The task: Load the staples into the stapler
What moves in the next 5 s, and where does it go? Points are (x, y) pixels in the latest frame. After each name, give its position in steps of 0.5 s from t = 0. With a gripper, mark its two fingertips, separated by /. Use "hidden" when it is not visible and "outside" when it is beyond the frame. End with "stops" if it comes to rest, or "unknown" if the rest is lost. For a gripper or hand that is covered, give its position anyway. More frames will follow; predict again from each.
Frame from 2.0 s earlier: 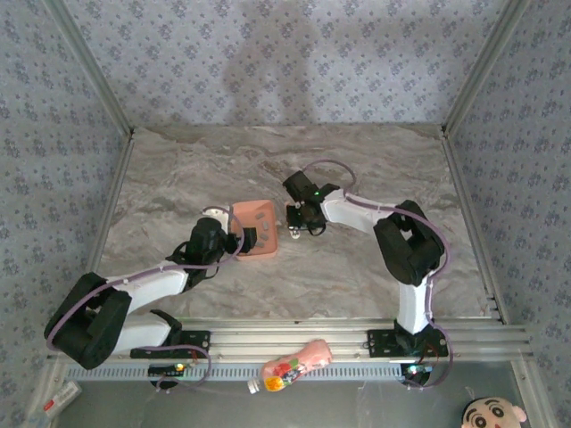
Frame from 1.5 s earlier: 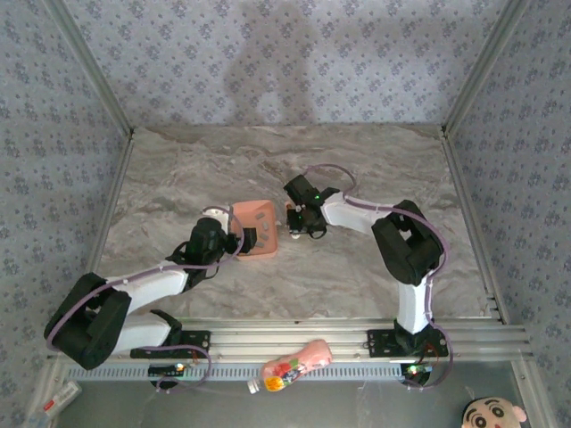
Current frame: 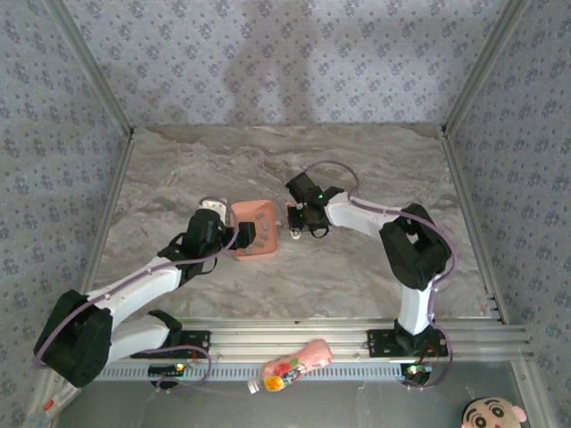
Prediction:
robot's left gripper: (223, 225)/(250, 225) (205, 233)/(232, 225) (199, 241)/(223, 228) (197, 250)/(220, 236) (194, 247)/(217, 234) (193, 247)/(216, 234) (193, 248)/(216, 235) (193, 248)/(216, 235) (191, 244)/(215, 232) (193, 244)/(216, 232) (212, 240)/(235, 234)
robot's right gripper: (295, 225)/(300, 224) (264, 206)/(273, 204) (252, 226)/(262, 222) (255, 238)/(263, 231) (255, 238)/(262, 231) (257, 236)/(263, 230) (258, 237)/(264, 231) (259, 237)/(263, 233) (258, 235)/(261, 232) (256, 228)/(260, 225) (295, 224)/(299, 223)

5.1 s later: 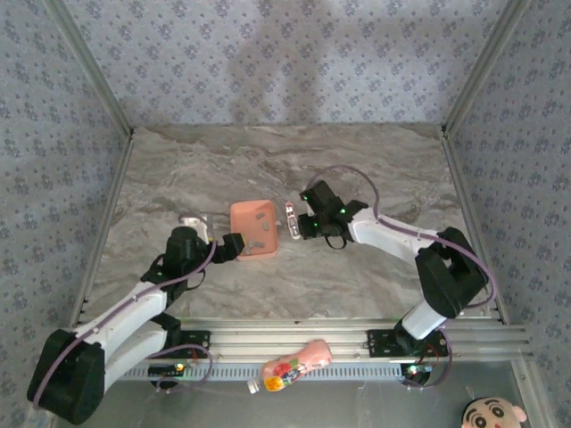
robot's left gripper: (218, 240)/(241, 236) (237, 231)/(261, 235) (240, 230)/(265, 235) (238, 227)/(263, 233) stops
robot's right gripper: (303, 227)/(307, 226) (310, 222)/(314, 222) (310, 224)/(314, 224) (311, 216)/(315, 216) (311, 212)/(315, 212) (312, 214)/(315, 215) (311, 216)/(315, 216) (312, 215)/(316, 215) (313, 214)/(317, 214) (311, 220)/(314, 220) (313, 215)/(316, 215)

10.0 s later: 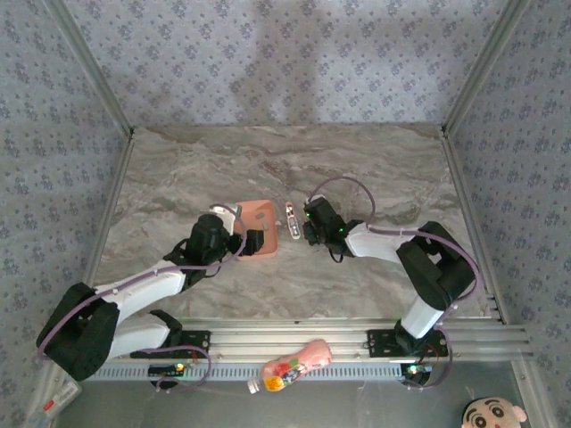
robot's right gripper: (310, 227)/(317, 226) (311, 218)/(319, 216) (319, 224)/(326, 224) (322, 226)/(328, 227) (318, 223)/(324, 224) (316, 227)/(322, 228) stops

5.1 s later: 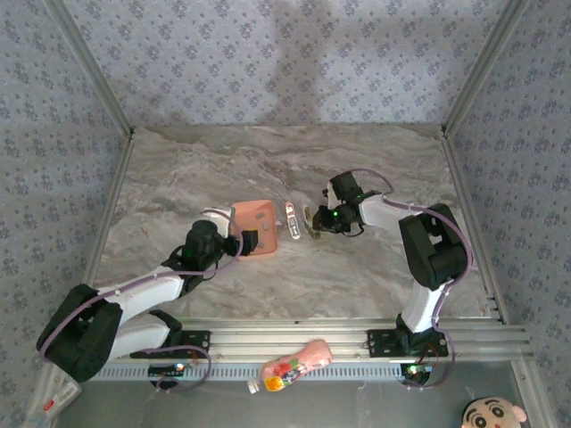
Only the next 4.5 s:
robot's left gripper: (227, 224)/(254, 229) (227, 224)/(254, 229) (227, 224)/(254, 230) (227, 224)/(254, 230) (227, 224)/(254, 230) (229, 218)/(256, 224) (227, 185)/(255, 186) (228, 179)/(254, 178) (236, 172)/(261, 173) (243, 163)/(266, 164)
robot's right gripper: (315, 227)/(319, 228) (316, 228)/(321, 229) (317, 230)/(322, 231) (316, 229)/(322, 230) (314, 227)/(319, 228) (314, 225)/(321, 226) (318, 224)/(325, 227) (320, 232)/(327, 237) (318, 232)/(325, 237) (315, 225)/(321, 230)

